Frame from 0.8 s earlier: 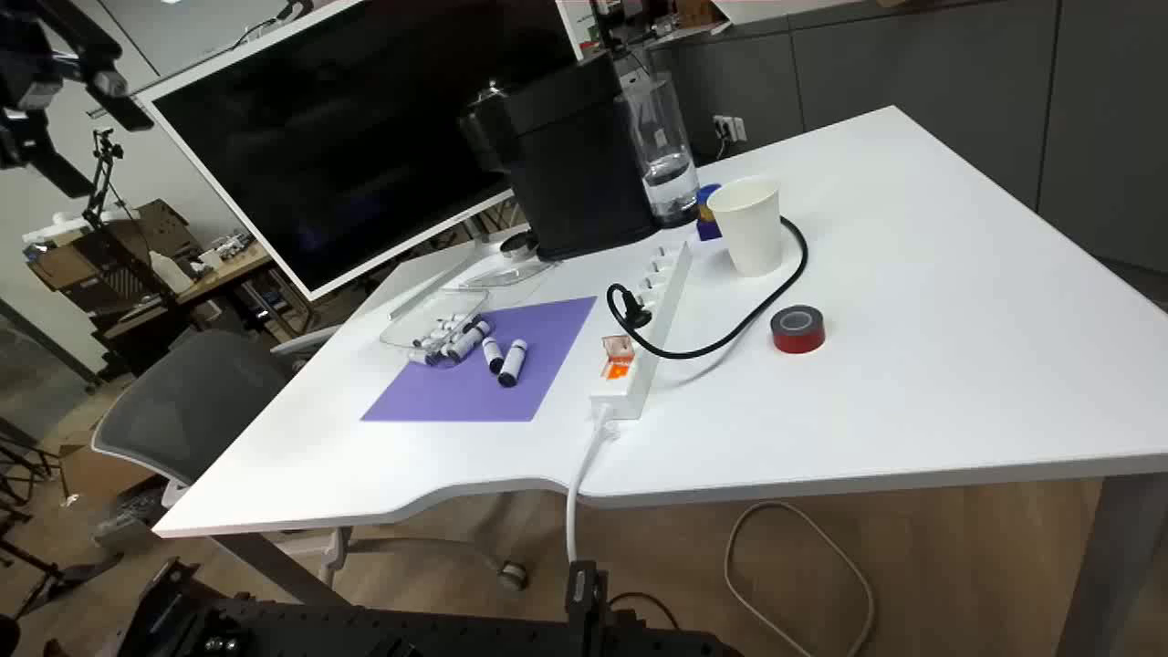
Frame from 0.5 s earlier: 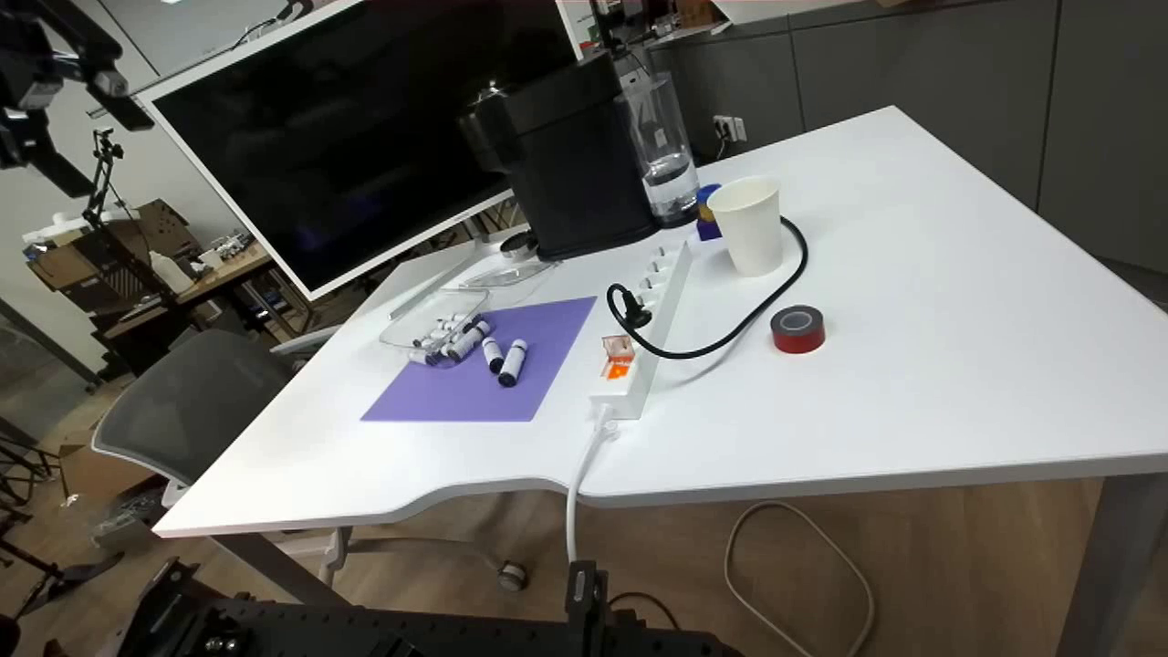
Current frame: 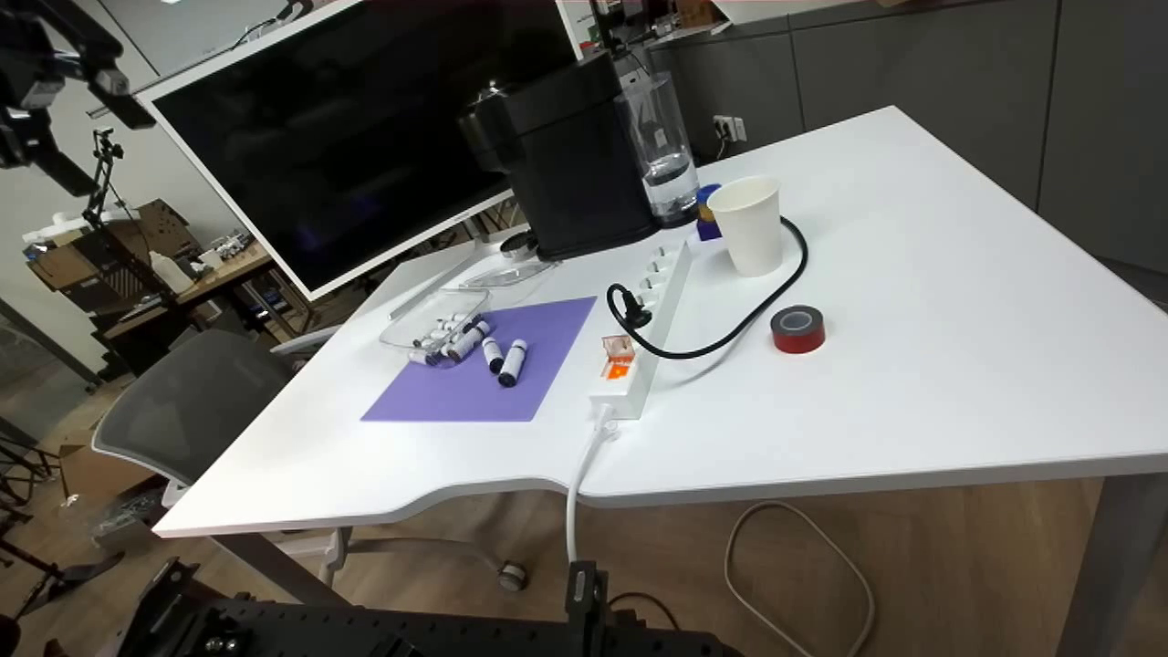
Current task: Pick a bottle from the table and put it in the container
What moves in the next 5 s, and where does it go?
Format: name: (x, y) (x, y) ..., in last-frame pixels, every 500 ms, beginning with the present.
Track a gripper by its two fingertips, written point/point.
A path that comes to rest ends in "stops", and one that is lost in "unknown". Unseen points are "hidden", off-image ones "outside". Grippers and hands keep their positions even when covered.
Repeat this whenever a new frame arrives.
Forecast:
small white bottle with dark cap: (513, 361) (513, 361) (513, 361) (513, 361) (513, 361) (513, 361) (513, 362) (513, 362) (513, 363) (506, 339) (474, 287)
gripper: (145, 125)/(92, 186) (254, 105)/(218, 172) (388, 191)/(333, 236) (414, 218)/(355, 257) (444, 262)/(387, 290) (485, 322)/(428, 338) (516, 346)/(461, 358) (535, 355)/(481, 366) (537, 370)/(503, 377) (529, 363)/(514, 367) (496, 285)/(481, 292)

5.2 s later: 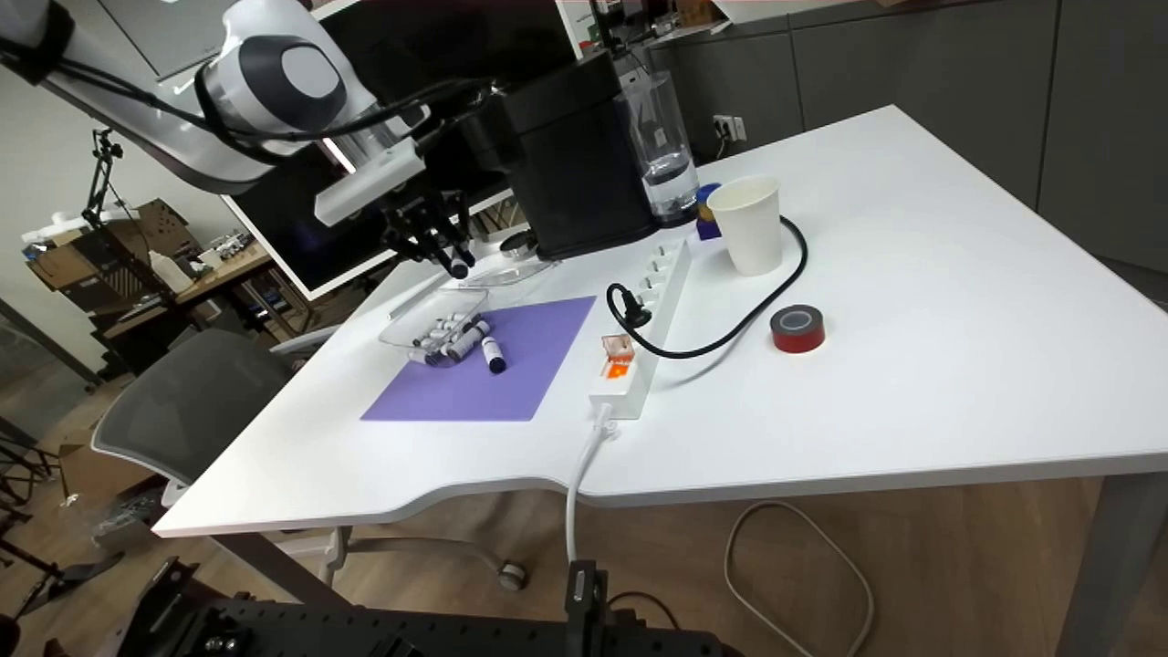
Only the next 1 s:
small white bottle with dark cap: (453, 257) (417, 266) (426, 296)
gripper: (472, 264)/(458, 272) (435, 271)/(421, 278) (441, 304)/(428, 310)

